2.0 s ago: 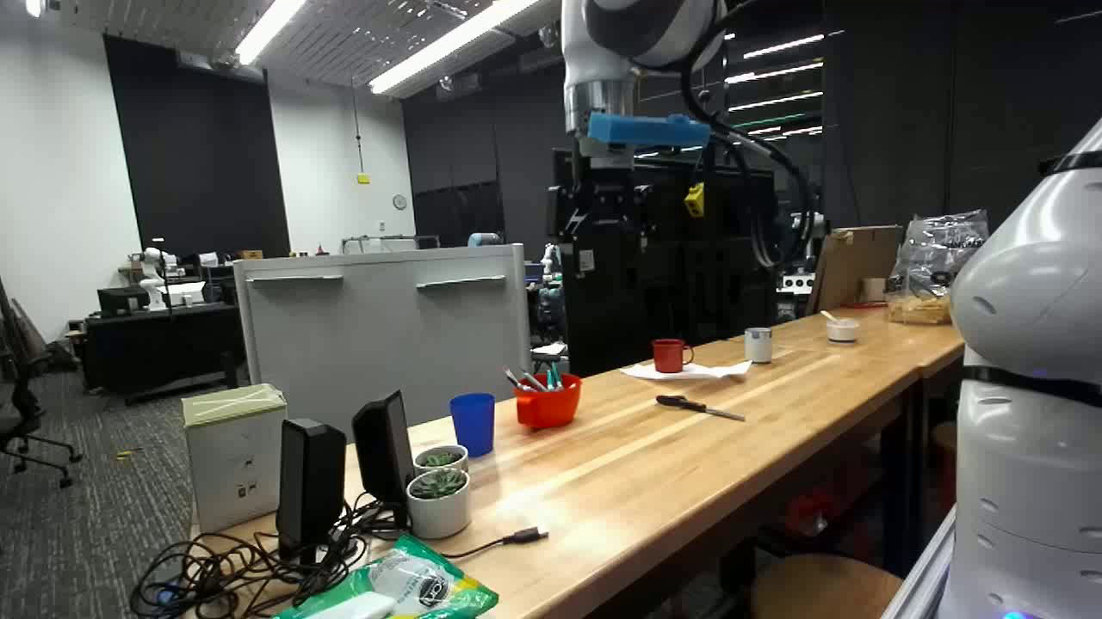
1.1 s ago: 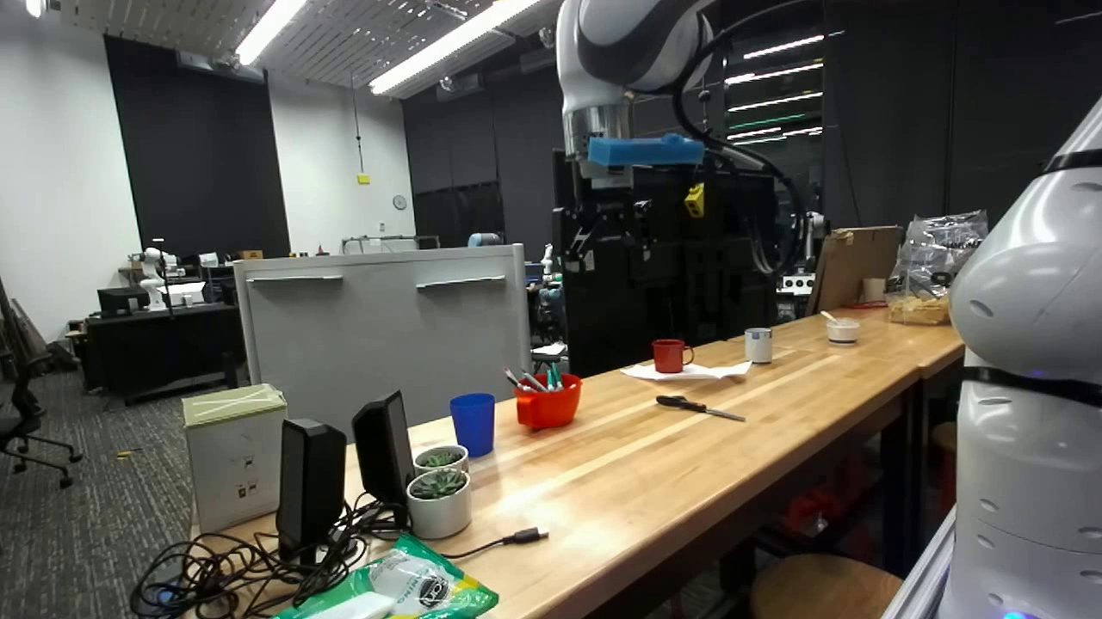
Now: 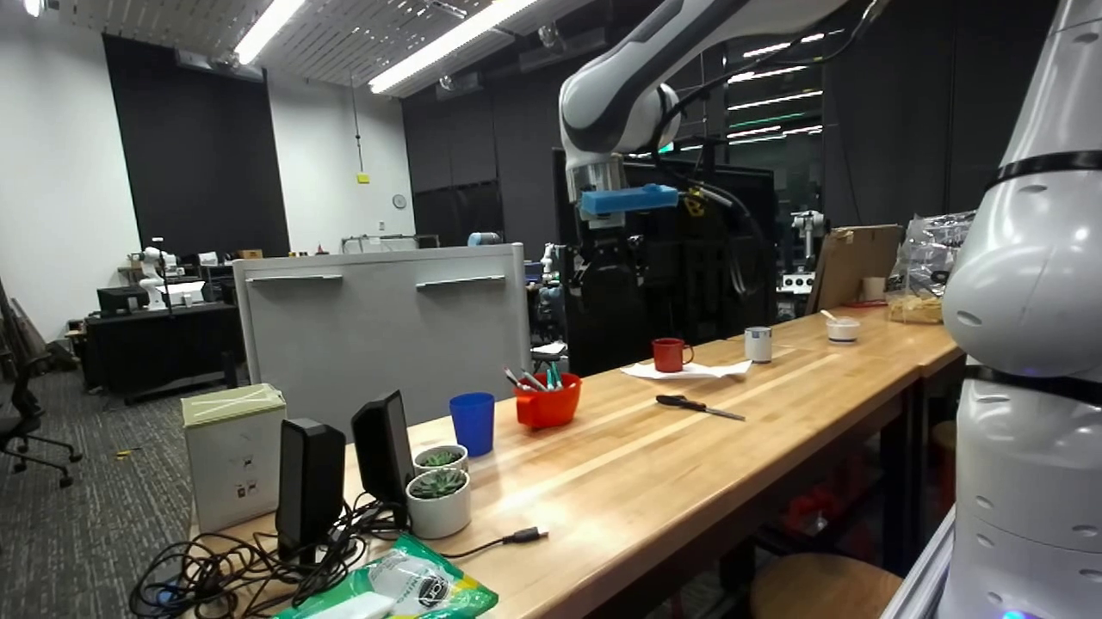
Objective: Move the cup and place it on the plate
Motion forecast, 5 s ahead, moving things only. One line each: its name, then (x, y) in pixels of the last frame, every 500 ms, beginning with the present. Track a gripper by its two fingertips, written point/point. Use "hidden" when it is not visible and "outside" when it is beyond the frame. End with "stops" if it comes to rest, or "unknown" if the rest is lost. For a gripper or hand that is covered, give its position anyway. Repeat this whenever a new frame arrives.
gripper: (632, 304)/(586, 314) (635, 307)/(589, 318) (636, 315)/(596, 328) (632, 329)/(594, 341) (626, 336)/(590, 348) (626, 338)/(590, 351) (625, 357)/(589, 370) (611, 364)/(576, 377) (600, 371)/(566, 384) (596, 380)/(563, 393) (583, 384)/(566, 390)

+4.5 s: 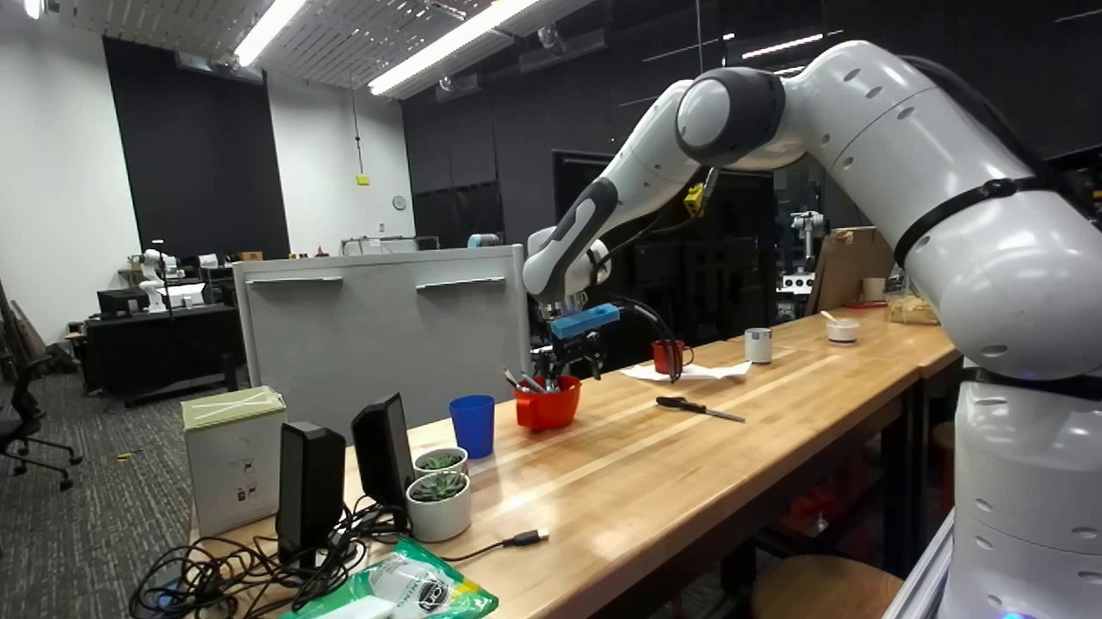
gripper: (596, 379)/(563, 393) (583, 384)/(566, 391) (579, 383)/(566, 387) (575, 381)/(564, 384) (570, 382)/(561, 384) (566, 381)/(560, 383) (566, 383)/(562, 384) (578, 382)/(555, 388) (587, 389)/(551, 399) (587, 402)/(559, 411) (576, 406)/(569, 408)

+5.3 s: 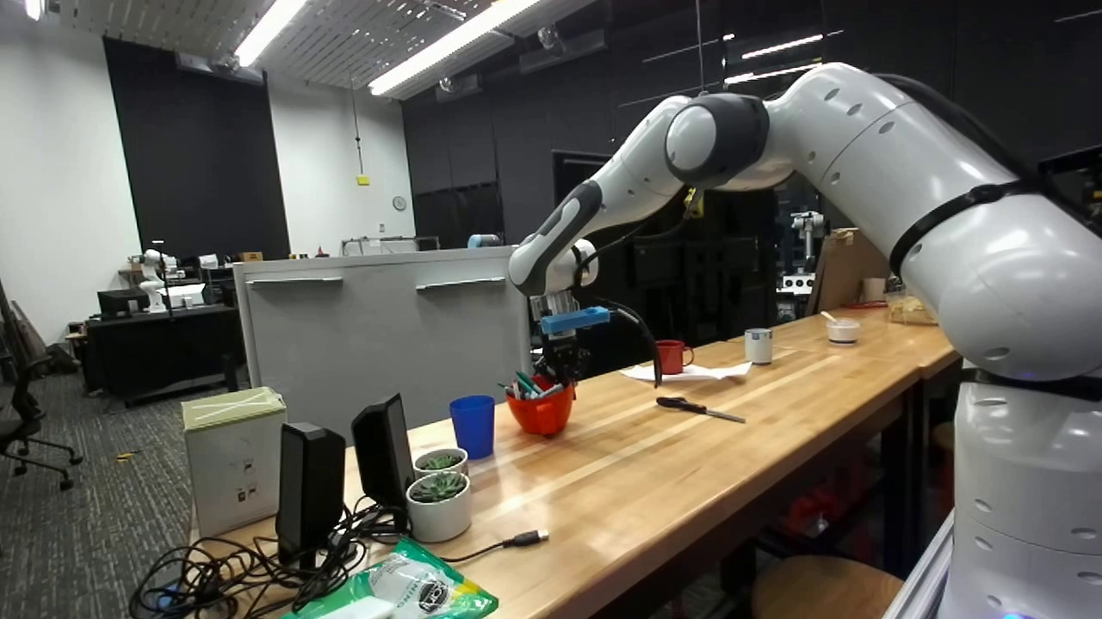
red measuring cup with markers: (541, 409) (544, 387) (561, 352) (615, 323) (662, 322) (708, 323) (708, 340) (694, 353) (689, 361) (688, 366) (687, 371)
gripper: (572, 399)/(568, 400) (574, 381)/(571, 382) (592, 347)/(590, 348) (646, 320)/(644, 321) (714, 313)/(711, 313) (745, 322)/(742, 322) (742, 338)/(739, 338) (721, 351)/(719, 351) (724, 367)/(722, 367) (722, 366)/(712, 366) (715, 353)/(687, 354)

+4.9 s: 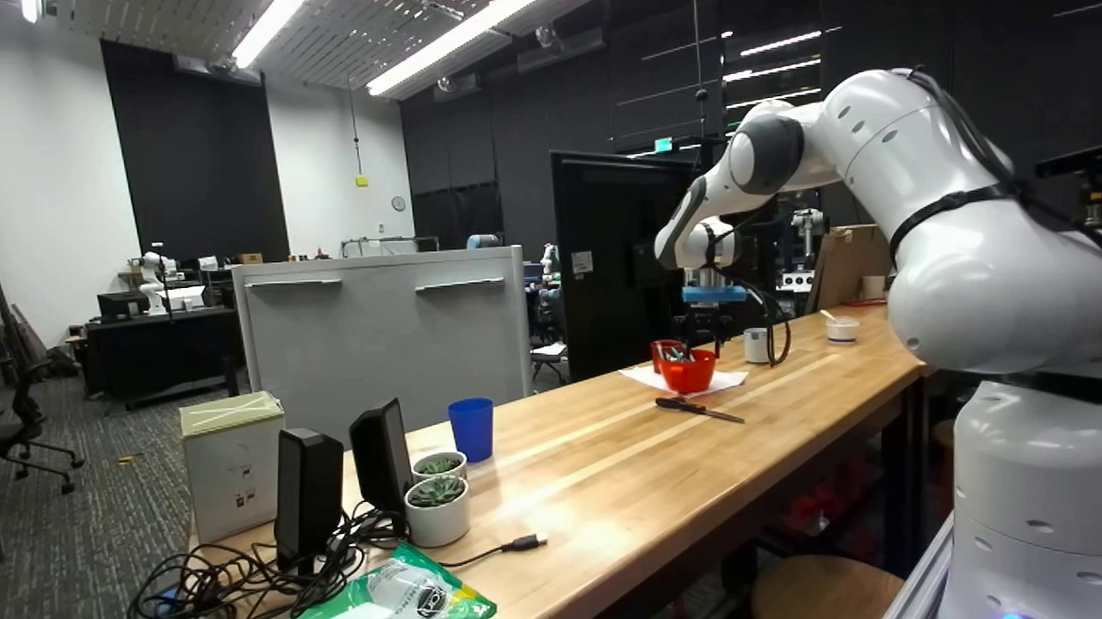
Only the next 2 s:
gripper: (716, 356)/(690, 356) (701, 315)/(668, 322) (660, 297)/(630, 307) (621, 311)/(592, 318) (618, 312)/(588, 317)

